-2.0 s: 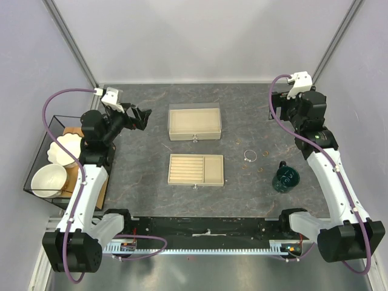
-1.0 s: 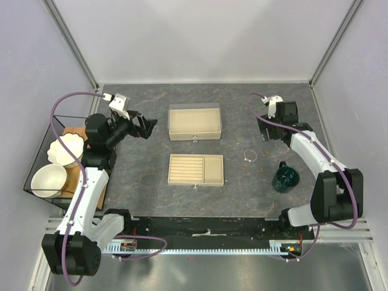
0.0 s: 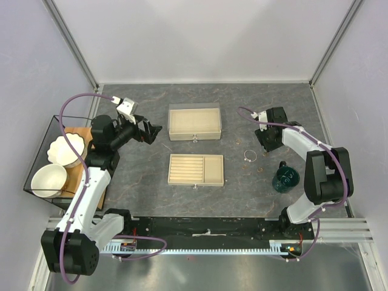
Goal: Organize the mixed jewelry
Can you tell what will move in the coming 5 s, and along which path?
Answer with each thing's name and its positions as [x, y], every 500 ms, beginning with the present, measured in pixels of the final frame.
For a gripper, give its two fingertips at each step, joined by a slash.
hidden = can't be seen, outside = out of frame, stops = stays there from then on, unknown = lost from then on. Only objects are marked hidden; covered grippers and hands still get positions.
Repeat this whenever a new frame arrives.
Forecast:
small gold ring: [266, 153] [266, 153] [266, 153] [266, 153] [265, 153] [264, 153] [264, 153] [264, 153] hidden hidden [217, 115]
robot's left gripper: [145, 117]/[161, 125] [145, 117]/[162, 126] [145, 117]/[162, 126] [146, 119]/[162, 127] [146, 119]/[162, 127] [146, 119]/[162, 127] [146, 120]/[162, 128] [147, 120]/[162, 129] [184, 125]/[195, 137] [205, 122]/[215, 127] [210, 116]/[217, 119]
robot's right gripper: [265, 151]/[273, 147] [266, 154]/[271, 151] [266, 154]/[271, 152] [266, 153]/[270, 151] [265, 151]/[269, 149] [265, 151]/[268, 149] [264, 152]/[266, 150] [265, 151]/[265, 151] [245, 119]/[245, 119] [225, 113]/[225, 113] [218, 115]/[218, 115]

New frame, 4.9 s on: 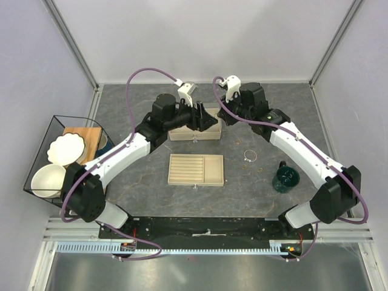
small gold ring: [217, 115] [217, 116] [216, 116] [216, 116] [216, 118] [213, 119] [212, 123] [212, 129] stops
robot's left gripper: [209, 117]/[217, 120] [211, 116]/[217, 119] [213, 115]/[216, 116] [214, 115]/[215, 116] [215, 116]/[215, 116] [208, 111]/[208, 111] [209, 123]/[209, 123] [211, 127]/[211, 127] stops
robot's right gripper: [219, 114]/[219, 114] [217, 115]/[217, 115] [217, 115]/[217, 115] [217, 115]/[217, 115] [216, 119]/[223, 114] [218, 124]/[226, 112] [211, 132]/[216, 122] [211, 130]/[214, 124] stops

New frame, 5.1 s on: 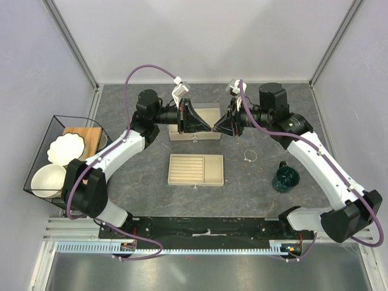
robot's left gripper: [211, 129]/[211, 129] [211, 128]/[211, 128] [211, 128]/[211, 128] [211, 129]/[211, 129] [202, 115]/[204, 123] [143, 94]/[151, 94] [136, 105]/[147, 103] stops
robot's right gripper: [213, 129]/[214, 126] [213, 128]/[214, 127] [212, 129]/[213, 127] [213, 128]/[213, 128] [214, 126]/[214, 126] [201, 142]/[201, 142] [193, 158]/[193, 158] [192, 165]/[192, 165] [196, 170]/[196, 169] stops

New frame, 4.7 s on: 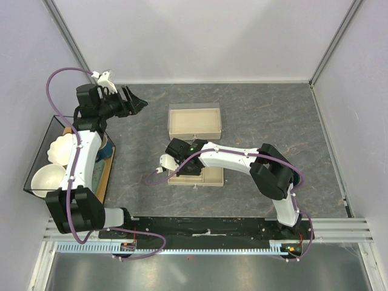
small gold ring: [238, 142] [238, 142] [238, 142] [238, 142] [238, 142] [238, 142] [238, 142] [238, 142] [238, 142] [238, 142] [232, 134]
robot's left gripper: [135, 104]/[146, 103] [135, 105]/[147, 103] [135, 105]/[147, 104] [135, 105]/[147, 104] [136, 106]/[148, 104] [149, 111]/[160, 112] [154, 114]/[164, 117] stops
robot's right gripper: [195, 171]/[195, 171] [194, 171]/[194, 171] [193, 172]/[193, 171] [193, 173]/[193, 170] [193, 167]/[193, 164] [226, 138]/[229, 133] [237, 136]/[241, 132] [238, 139]/[240, 136] stops

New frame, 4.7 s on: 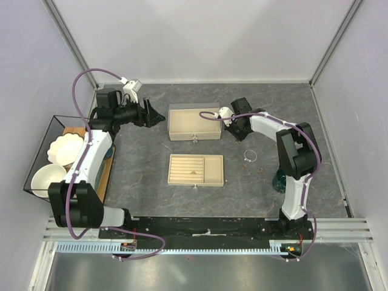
small gold ring: [238, 141] [227, 128] [216, 114] [207, 111] [201, 112] [200, 112] [199, 112] [201, 116] [204, 121] [204, 125] [204, 125]
robot's left gripper: [154, 115]/[165, 118] [160, 119]/[170, 122] [187, 118]/[197, 121] [191, 112]/[200, 113] [193, 112]/[199, 112] [196, 111]/[199, 111] [198, 111]/[198, 111] [200, 113]/[200, 113] [203, 120]/[203, 120] [202, 125]/[202, 125] [202, 125]/[202, 125]
robot's right gripper: [238, 139]/[238, 139] [239, 136]/[239, 136] [221, 108]/[221, 108] [204, 109]/[204, 109] [201, 109]/[201, 109] [200, 109]/[200, 109] [200, 110]/[200, 110] [200, 115]/[209, 107] [211, 123]/[216, 114] [208, 124]/[211, 117] [205, 125]/[207, 120]

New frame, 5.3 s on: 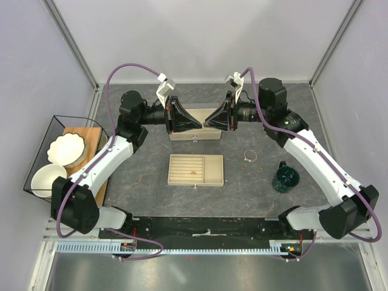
robot's left gripper: [202, 125]/[202, 125] [202, 125]/[202, 125] [202, 120]/[202, 125] [162, 97]/[170, 102] [136, 92]/[148, 90] [127, 93]/[139, 89] [125, 95]/[137, 90] [126, 96]/[138, 92] stops
robot's right gripper: [204, 124]/[205, 121] [204, 124]/[204, 123] [205, 122]/[205, 122] [204, 127]/[204, 127] [198, 153]/[198, 153] [196, 162]/[196, 162] [193, 166]/[193, 166] [192, 167]/[192, 167] stops

